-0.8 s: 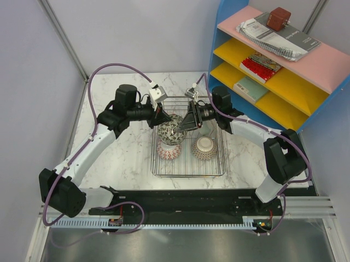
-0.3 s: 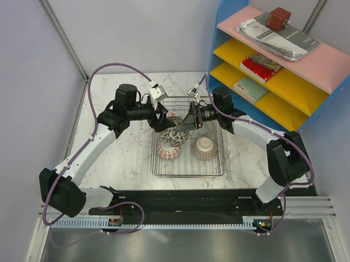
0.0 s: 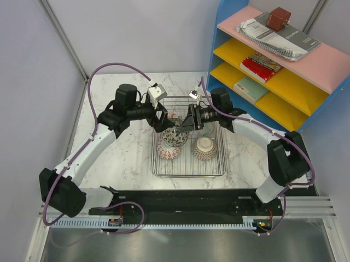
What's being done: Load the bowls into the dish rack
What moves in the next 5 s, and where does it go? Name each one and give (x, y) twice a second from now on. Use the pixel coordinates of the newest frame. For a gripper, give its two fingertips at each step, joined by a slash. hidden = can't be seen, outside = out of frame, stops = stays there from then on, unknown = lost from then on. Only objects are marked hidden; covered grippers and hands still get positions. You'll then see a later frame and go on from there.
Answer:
pink bowl with black floral interior: (176, 133) (183, 129) (186, 133) hidden hidden hidden hidden hidden hidden hidden (189, 157)
robot's left gripper: (166, 109)/(175, 124) (142, 101)/(157, 112) (120, 120)/(137, 126) (115, 122)/(131, 128) stops
robot's right gripper: (177, 131)/(181, 131) (184, 130)/(192, 124) (188, 140)/(195, 128) (188, 147)/(193, 133) (187, 158)/(189, 143) (187, 161)/(188, 146) (186, 161)/(186, 146) (188, 165)/(187, 147) stops

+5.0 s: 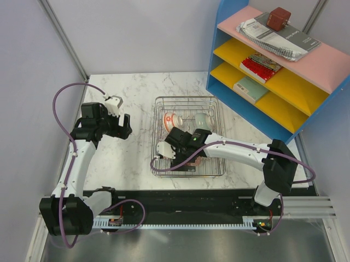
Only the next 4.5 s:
pink bowl with black floral interior: (189, 157) (189, 158) (188, 159) (187, 163) (185, 166) stops
robot's left gripper: (114, 125)/(131, 130) (114, 125)/(131, 130) (114, 125)/(131, 130) (114, 125)/(131, 130) (116, 125)/(132, 130) (121, 117)/(136, 126) stops
robot's right gripper: (188, 167)/(187, 148) (188, 168)/(188, 148) (188, 170)/(187, 150) (190, 171)/(189, 155) (186, 155)/(188, 135) (216, 116)/(233, 98) (238, 121)/(260, 108) (243, 117)/(264, 108) (255, 116)/(276, 108) (249, 119)/(268, 110)

